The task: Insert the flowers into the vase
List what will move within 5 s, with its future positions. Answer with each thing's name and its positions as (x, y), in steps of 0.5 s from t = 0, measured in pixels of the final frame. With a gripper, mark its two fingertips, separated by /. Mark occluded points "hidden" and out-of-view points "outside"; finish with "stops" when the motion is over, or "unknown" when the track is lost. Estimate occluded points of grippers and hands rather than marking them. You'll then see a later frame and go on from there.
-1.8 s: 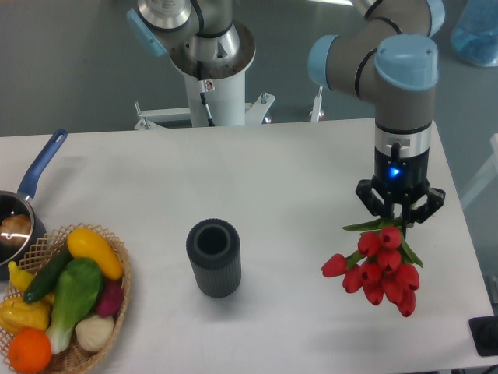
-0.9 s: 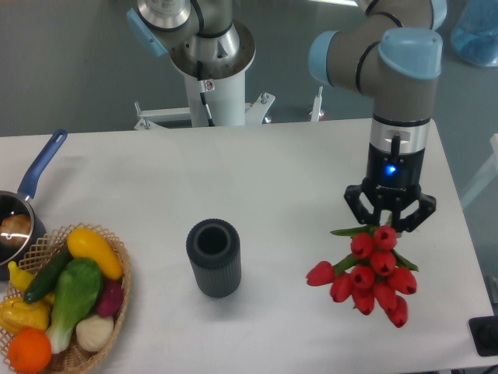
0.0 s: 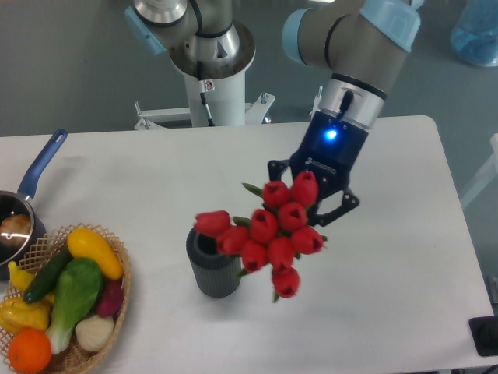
red tulip bouquet: (270, 234) (202, 220) (156, 206) (144, 202) (139, 203) (140, 210) (149, 222) (161, 230) (171, 237) (178, 243) (184, 250)
gripper: (287, 241)/(287, 241) (225, 237)/(225, 237) (184, 224)/(184, 224) (170, 214)/(170, 214) (168, 218)/(168, 218) (169, 226)/(169, 226) (176, 234)/(176, 234) (183, 238)/(183, 238) (190, 240)/(190, 240) (193, 247)/(193, 247) (199, 250)/(199, 250)

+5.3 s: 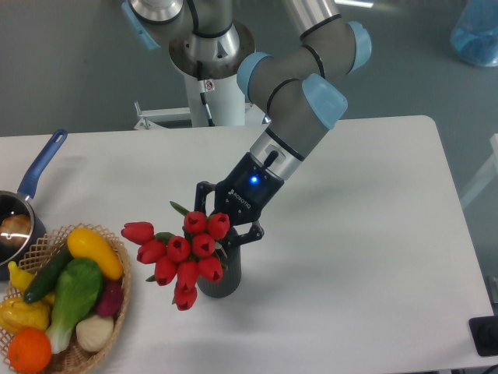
red tulip bouquet: (186, 252) (190, 250) (193, 245) (195, 240) (198, 238) (203, 233) (207, 227) (206, 231) (205, 239) (210, 226) (212, 217)
gripper: (198, 251)/(198, 251) (201, 251)/(199, 250) (204, 248)/(203, 247) (208, 250)/(204, 246) (212, 251)/(206, 245) (212, 249)/(206, 243) (218, 250)/(205, 237) (219, 251)/(203, 234) (221, 251)/(202, 231) (223, 252)/(202, 229) (239, 252)/(205, 218)

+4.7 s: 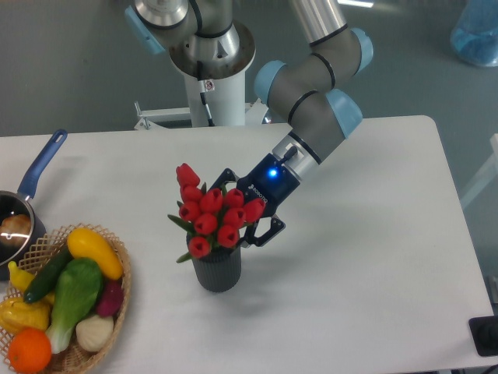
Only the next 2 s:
red tulip bouquet: (212, 218) (212, 216) (212, 214) (211, 211) (209, 207)
gripper: (230, 253)/(204, 225) (242, 251)/(208, 216) (260, 242)/(223, 210) (325, 233)/(281, 210) (396, 194)/(347, 184)

